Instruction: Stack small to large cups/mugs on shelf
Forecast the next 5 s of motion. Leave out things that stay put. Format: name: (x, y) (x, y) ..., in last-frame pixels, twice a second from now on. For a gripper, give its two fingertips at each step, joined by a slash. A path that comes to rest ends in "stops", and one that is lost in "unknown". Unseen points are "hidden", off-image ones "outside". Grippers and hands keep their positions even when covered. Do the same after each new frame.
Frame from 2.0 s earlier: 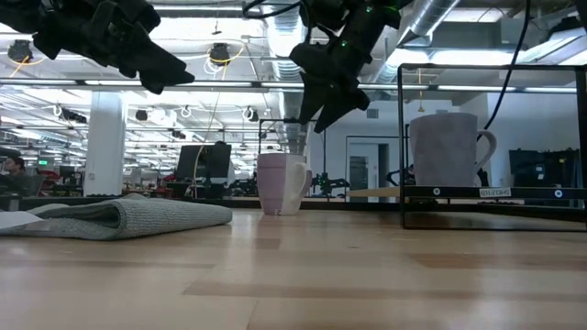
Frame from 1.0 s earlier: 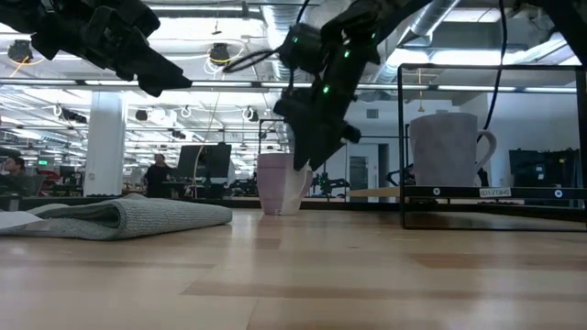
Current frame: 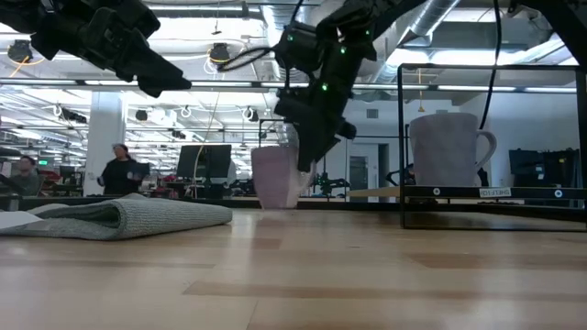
smooth pink tapered mug: (279, 177) (285, 121) (352, 99) (397, 111) (418, 132) (427, 146) (430, 157) (421, 160) (424, 158) (431, 155) (433, 154)
robot's left gripper: (190, 86)/(181, 76) (190, 86)/(182, 76) (195, 80)/(189, 71) (197, 76)/(191, 68) (196, 77)/(190, 69) (191, 88)/(185, 79) (190, 89)/(184, 80) (187, 94)/(181, 85) stops
robot's right gripper: (300, 170)/(304, 170) (308, 116)/(311, 117) (371, 80)/(372, 81) (422, 105)/(422, 106) (445, 130)/(444, 131) (452, 137)/(449, 139) (456, 152)/(454, 153) (447, 157)/(445, 158) (449, 161)/(447, 162) (456, 155)/(454, 156) (459, 155)/(458, 157)

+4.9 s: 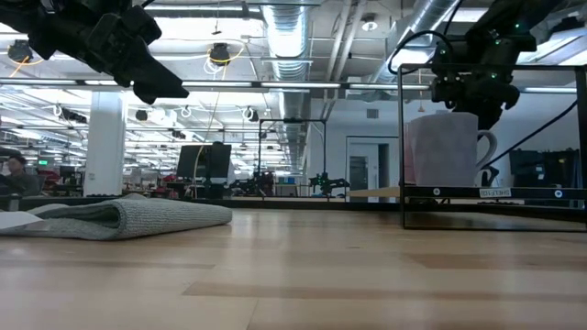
robot's right gripper: (459, 155)/(457, 157) (459, 156)/(457, 157) (457, 155)/(454, 156) (450, 153)/(447, 154) stops

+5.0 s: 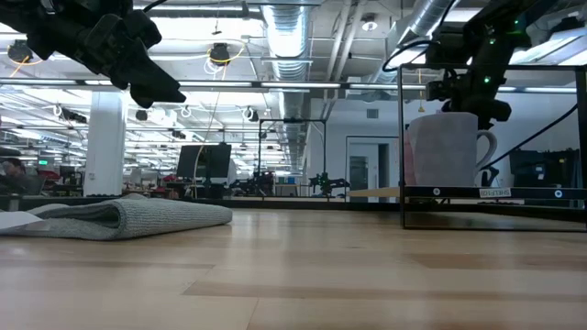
robot's left gripper: (184, 99)/(178, 89) (183, 101)/(176, 91) (182, 102)/(175, 92) (182, 102)/(175, 91) (182, 102)/(175, 91) (182, 102)/(175, 91) (183, 100)/(177, 89) (193, 84)/(187, 75) (190, 59)/(183, 52) (156, 46)/(148, 38) outside
robot's right gripper: (454, 158)/(450, 156) (445, 155)/(441, 153) (443, 153)/(437, 151) (445, 154)/(439, 152) (451, 157)/(445, 154) (472, 161)/(464, 159) (440, 119)/(445, 112) (427, 3)/(428, 11) (444, 24)/(442, 33) (467, 3)/(464, 13) (451, 22)/(451, 33)

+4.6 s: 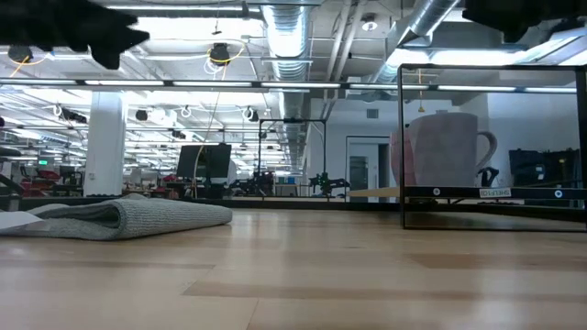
robot's left gripper: (150, 37)/(140, 24) outside outside outside outside outside outside outside outside outside outside
robot's right gripper: (465, 5)/(462, 15) (449, 25)/(449, 35) (440, 35)/(441, 50) (427, 59)/(432, 73) (425, 65)/(432, 78) (425, 65)/(432, 78) (425, 65)/(431, 78) (425, 65)/(431, 79) (425, 65)/(431, 79) (425, 68)/(432, 81) (426, 70)/(433, 83)

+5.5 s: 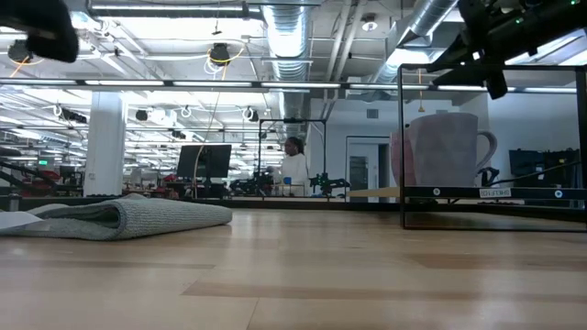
ribbed pink mug: hidden (6, 153) (13, 157) (13, 157) (13, 157) (13, 157) (13, 157) (11, 155) (7, 147) (97, 125) (187, 104)
robot's left gripper: outside (15, 85)/(13, 85) (36, 94)/(35, 94) (28, 56)/(28, 56) (35, 56)/(15, 48) (55, 68)/outside (62, 109)/outside (32, 146)/outside (40, 142)/(35, 141) (98, 75)/(96, 74) (203, 53)/(202, 52)
robot's right gripper: (426, 71)/(433, 83) (425, 82)/(432, 93) (418, 110)/(427, 119) (413, 103)/(421, 113) (410, 92)/(418, 103) (410, 90)/(418, 101) (410, 91)/(418, 101) (411, 93)/(419, 104) stops

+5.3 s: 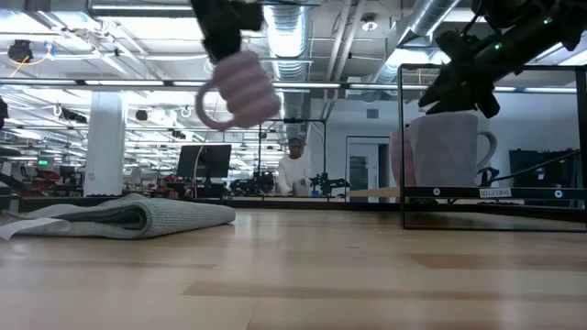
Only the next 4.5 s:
ribbed pink mug: (241, 91) (286, 137) (277, 152) (271, 172) (265, 178) (271, 178) (283, 175) (292, 178) (300, 181) (307, 182)
robot's left gripper: (239, 86)/(239, 85) (281, 130)/(282, 130) (271, 148)/(271, 148) (267, 163)/(268, 163) (261, 169)/(262, 169) (266, 169)/(267, 168) (278, 168)/(279, 167) (297, 170)/(297, 170) (294, 173)/(296, 172) (299, 172)/(301, 170)
robot's right gripper: (418, 104)/(426, 114) (419, 104)/(426, 114) (414, 76)/(419, 85) (415, 77)/(419, 84) (415, 77)/(419, 85) (415, 78)/(420, 85) (417, 82)/(421, 89) (418, 84)/(422, 92) stops

